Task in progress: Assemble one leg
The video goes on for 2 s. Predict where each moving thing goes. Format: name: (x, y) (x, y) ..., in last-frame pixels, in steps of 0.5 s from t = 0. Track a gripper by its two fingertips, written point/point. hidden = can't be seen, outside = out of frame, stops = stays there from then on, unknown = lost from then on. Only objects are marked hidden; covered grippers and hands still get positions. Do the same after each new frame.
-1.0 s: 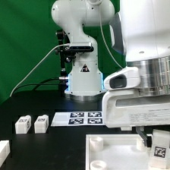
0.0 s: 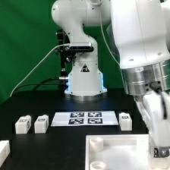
gripper: (159, 146)/(164, 153) (162, 147)/(163, 155) (162, 141)/(168, 155) (166, 131)/outside (166, 132)/outside

